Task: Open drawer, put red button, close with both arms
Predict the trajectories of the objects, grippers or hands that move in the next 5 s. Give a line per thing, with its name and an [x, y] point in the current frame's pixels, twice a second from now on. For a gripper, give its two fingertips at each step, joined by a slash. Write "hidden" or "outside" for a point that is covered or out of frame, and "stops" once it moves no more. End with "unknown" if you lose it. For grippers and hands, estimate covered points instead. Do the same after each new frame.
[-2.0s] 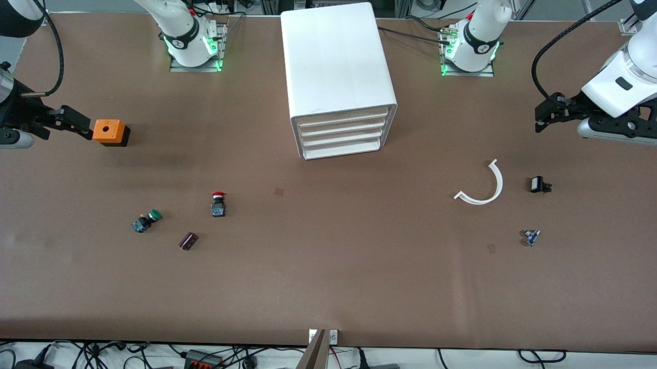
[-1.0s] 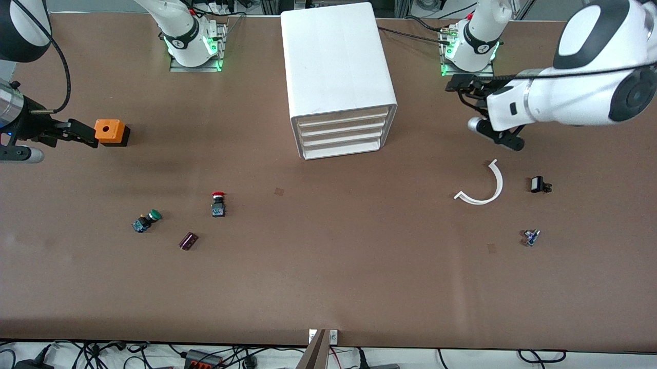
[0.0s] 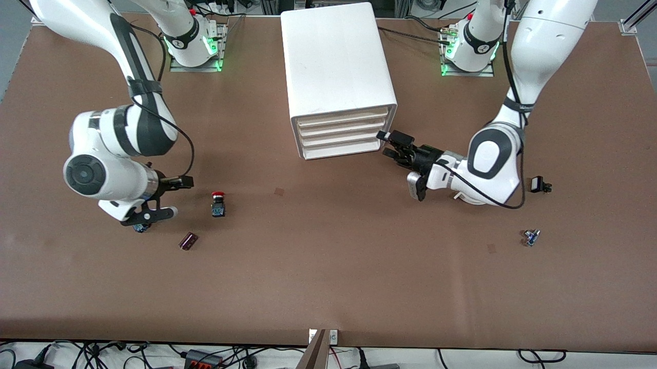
white drawer: [341, 113] [341, 113] [341, 113] [343, 122] [346, 141] stops
robot's left gripper: [377, 135]/[382, 151] [363, 126]/[366, 140] [358, 124]/[359, 128] [362, 138]/[362, 141] [366, 166]/[366, 172] [390, 168]/[394, 183] [447, 175]/[467, 186] [496, 184]/[527, 190] [502, 194]/[532, 200] [508, 198]/[538, 203] [504, 205]/[534, 209]
robot's right gripper: [156, 190]/[186, 185] [186, 203]/[214, 197] [199, 206]/[226, 199] [204, 206]/[227, 201] [210, 210]/[221, 207] [207, 220]/[220, 216] [254, 199]/[267, 193] [311, 175]/[325, 168] [333, 161]/[346, 155] [336, 158]/[348, 153] [336, 153]/[348, 149]

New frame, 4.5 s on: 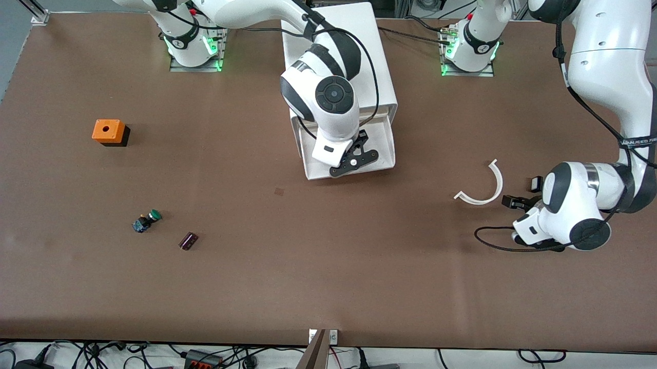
red push button: hidden hidden hidden [344, 153] [344, 153] [344, 153] [342, 146] [340, 133] [339, 126] stops
white drawer: [347, 144] [347, 144] [347, 144] [347, 144] [347, 144] [347, 144] [346, 137] [343, 123] [341, 116] stops
robot's left gripper: [508, 198]/[538, 203] [504, 205]/[533, 210] [495, 204]/[524, 209] [479, 197]/[506, 200] [429, 195]/[456, 195] [367, 189]/[396, 187] [350, 174]/[378, 174] [344, 147]/[373, 149] [345, 140]/[373, 142] stops
robot's right gripper: [336, 158]/[348, 153] [336, 153]/[348, 149] [332, 155]/[350, 150] [319, 166]/[350, 158] [233, 193]/[269, 192] [128, 206]/[164, 209] [77, 200]/[114, 205] [31, 170]/[72, 173] [48, 156]/[89, 159] [57, 145]/[96, 146] [61, 138]/[100, 138]

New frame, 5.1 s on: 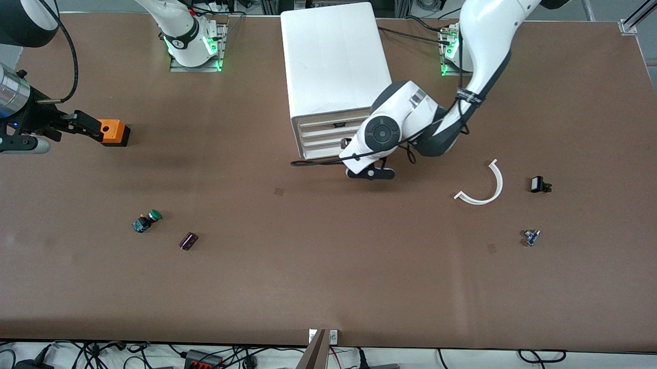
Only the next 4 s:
robot's left gripper: [351, 145]/[379, 146] [402, 178]/[434, 178] [468, 172]/[507, 174] [549, 143]/[593, 148] [547, 131]/[589, 135] stops

